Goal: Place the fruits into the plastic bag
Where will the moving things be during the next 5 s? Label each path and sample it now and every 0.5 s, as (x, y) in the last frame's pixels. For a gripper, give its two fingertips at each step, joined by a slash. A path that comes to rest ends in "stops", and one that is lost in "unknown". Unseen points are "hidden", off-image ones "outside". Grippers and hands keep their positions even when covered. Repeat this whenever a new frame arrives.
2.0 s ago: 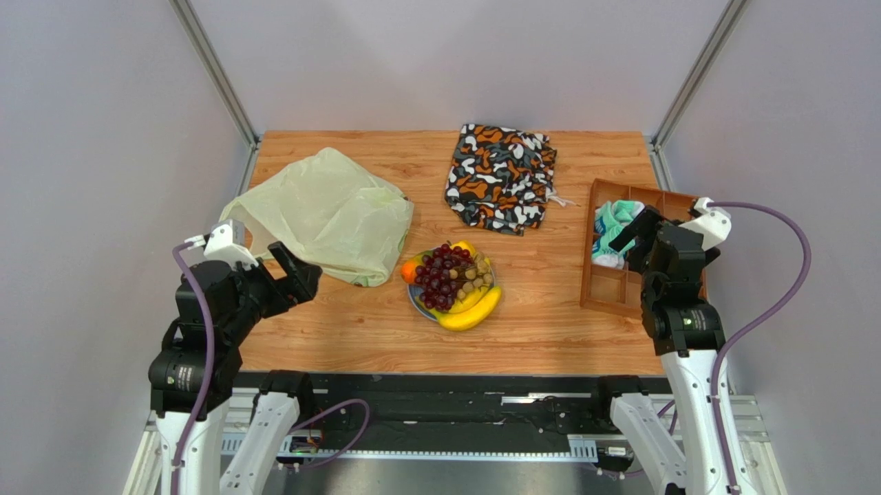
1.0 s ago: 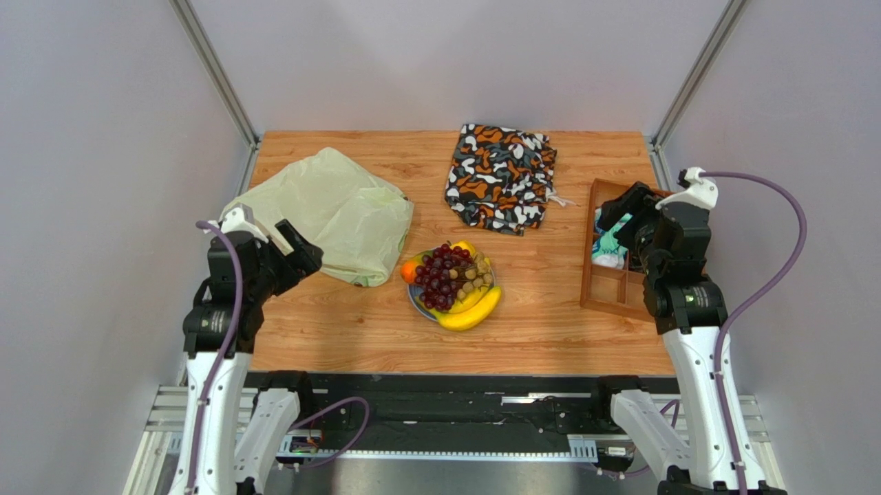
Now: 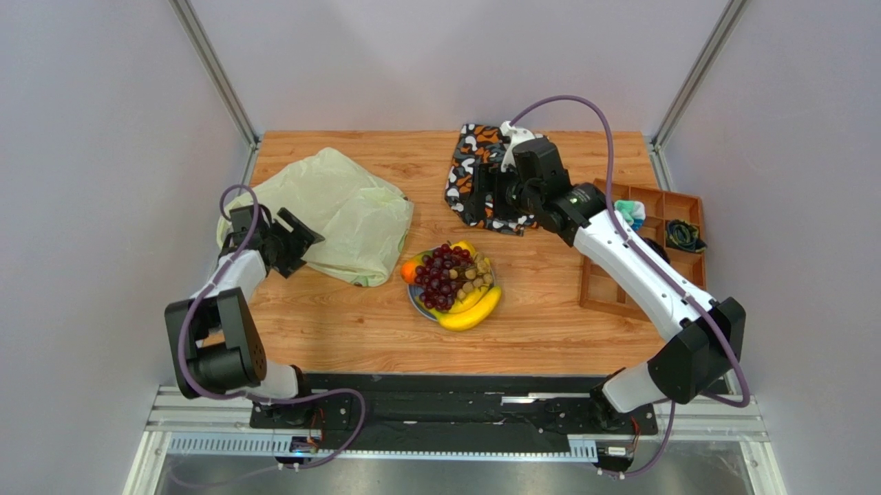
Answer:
pale green plastic bag: (328, 216) (330, 215) (322, 227) (316, 248) (325, 251) (320, 261) (359, 238) (355, 243) (354, 241) (347, 244) (330, 261)
robot's left gripper: (304, 259)/(320, 237) (308, 222)/(308, 222) (302, 222)/(302, 222) (304, 231)/(304, 231) (313, 233)/(313, 233) (306, 233)/(325, 223) (322, 268)/(339, 262) (328, 253)/(338, 243) (348, 230)/(357, 223) (351, 215)/(351, 215) (299, 224)/(299, 224)
robot's right gripper: (466, 208)/(498, 204) (451, 205)/(481, 200) (383, 247)/(412, 227) (334, 287)/(360, 249) (338, 255)/(345, 245) (341, 225)/(341, 225) (376, 176)/(376, 176) (365, 189)/(365, 189) (363, 191)/(363, 191) (359, 194)/(359, 194) (346, 188)/(364, 177)

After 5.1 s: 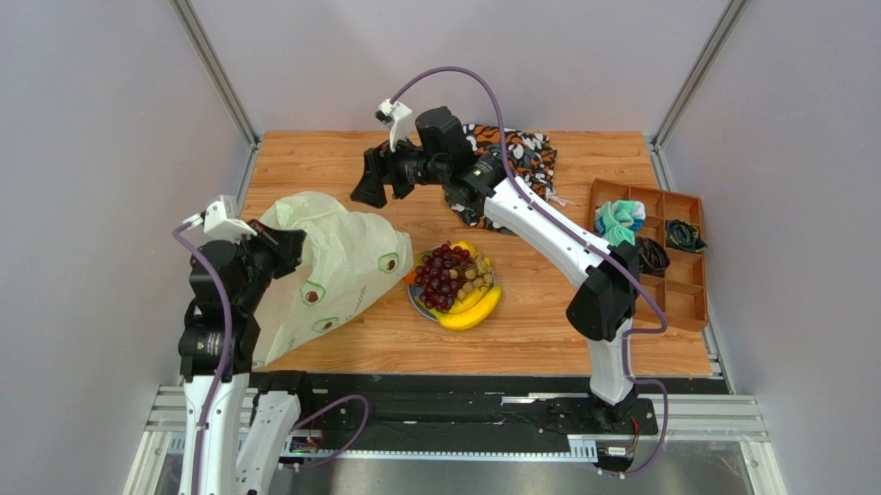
pale green plastic bag: (322, 271) (320, 263) (315, 259) (321, 251) (338, 238) (359, 211) (367, 205) (372, 202) stops
robot's left gripper: (301, 230)/(301, 230) (311, 229)/(311, 229) (325, 227)/(325, 227) (300, 230)/(323, 219) (223, 274)/(259, 250) (248, 304)/(279, 276) (255, 275)/(281, 244) (267, 264)/(290, 237) (283, 242)/(283, 242) (292, 238)/(292, 238) (304, 241)/(304, 241)
robot's right gripper: (351, 198)/(372, 182) (335, 245)/(356, 214) (328, 246)/(350, 219) (338, 223)/(338, 222) (353, 181)/(354, 181) (388, 171)/(388, 171) (401, 164)/(402, 164) (407, 159)/(407, 159) (409, 160)/(409, 160) (398, 166)/(414, 163) (404, 170)/(433, 162)

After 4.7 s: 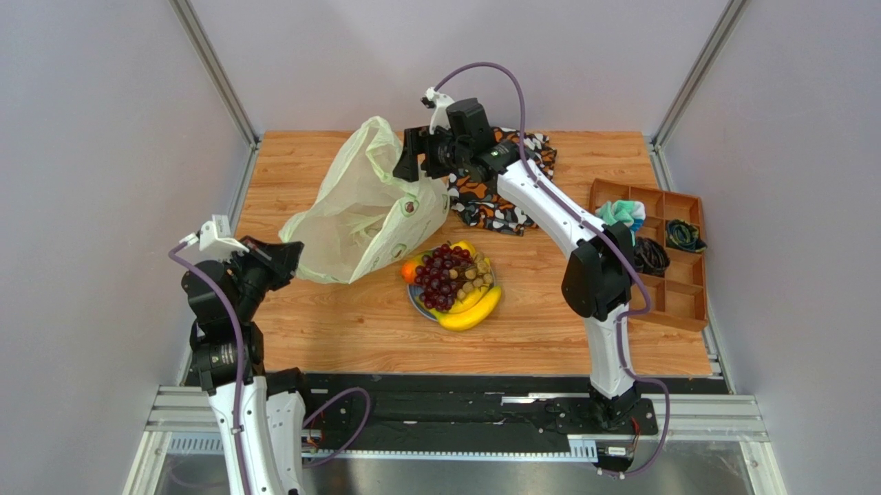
robot's right gripper: (396, 173)/(422, 167) (424, 169)/(455, 157) (469, 232)/(499, 221) (462, 261)/(483, 252) (431, 273)/(446, 264) (429, 275)/(443, 265) (429, 278)/(441, 268) (432, 277)/(438, 272) (435, 272)/(435, 272) (434, 261)/(434, 261) (426, 249)/(426, 248)

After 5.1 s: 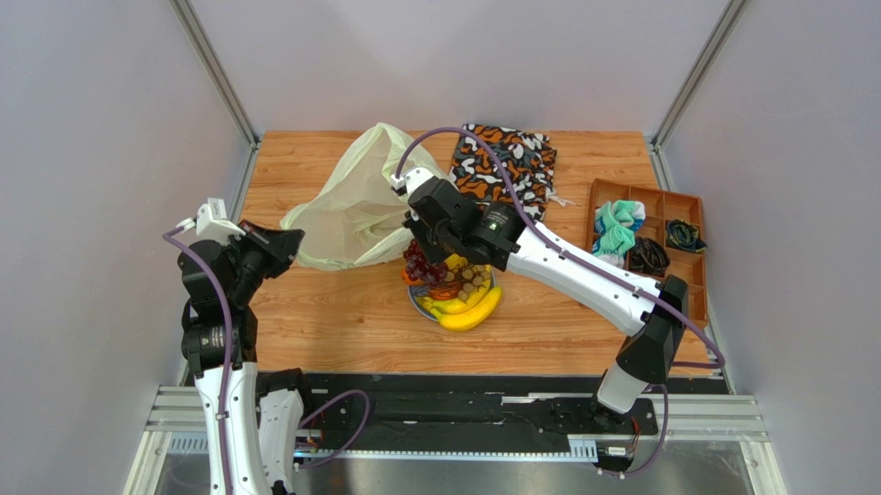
dark red grape bunch: (428, 263) (424, 249) (410, 233) (358, 206) (362, 212) (402, 210) (401, 219) stops
robot's right gripper: (425, 247)/(425, 247) (423, 234)/(423, 234) (413, 211)/(413, 211) (361, 174)/(361, 174) (359, 186)/(359, 186) (408, 192)/(408, 192) (407, 203)/(423, 196) (393, 209)/(415, 199) (369, 195)/(391, 178) (457, 259)/(480, 248) (482, 258)/(502, 253)

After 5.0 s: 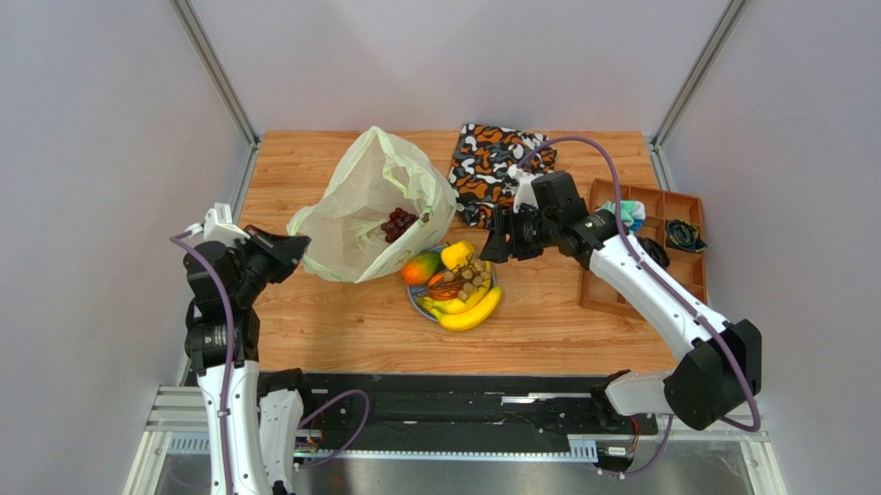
tan longan bunch: (467, 279) (467, 279) (467, 279) (467, 279) (467, 278) (466, 270) (465, 252) (459, 210) (405, 197) (384, 213) (377, 230)
robot's right gripper: (481, 258)/(501, 254) (474, 265)/(492, 262) (474, 269)/(489, 267) (476, 267)/(483, 266) (476, 266)/(481, 265) (478, 259)/(483, 258) (478, 246)/(483, 245) (478, 205)/(483, 203) (426, 181)/(431, 177) (393, 197)/(398, 192) (384, 221)/(389, 216)

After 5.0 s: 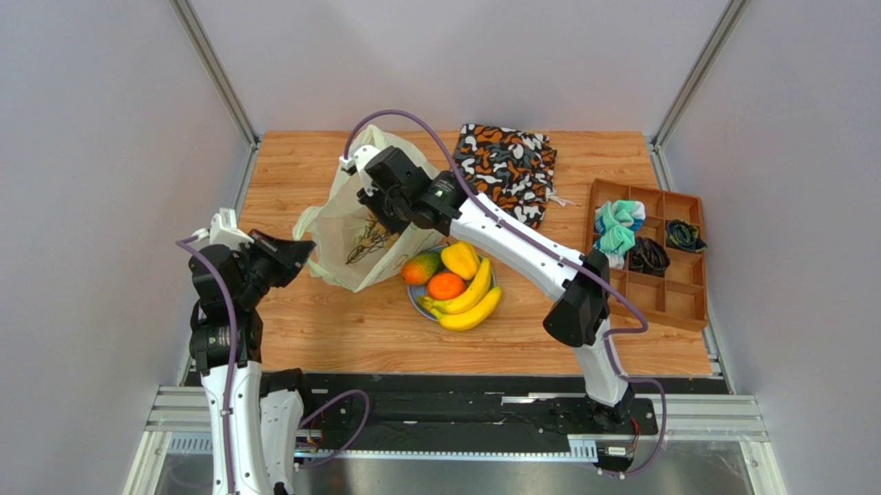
tan longan bunch: (377, 230) (377, 241) (381, 250) stops
robot's right gripper: (384, 221)/(389, 216) (383, 231)/(393, 222) (382, 241)/(398, 228) (380, 218)/(399, 206) (455, 211)/(477, 207) (480, 246)/(501, 246) (472, 264)/(497, 267) (472, 273)/(495, 277) (475, 277)/(491, 280) stops

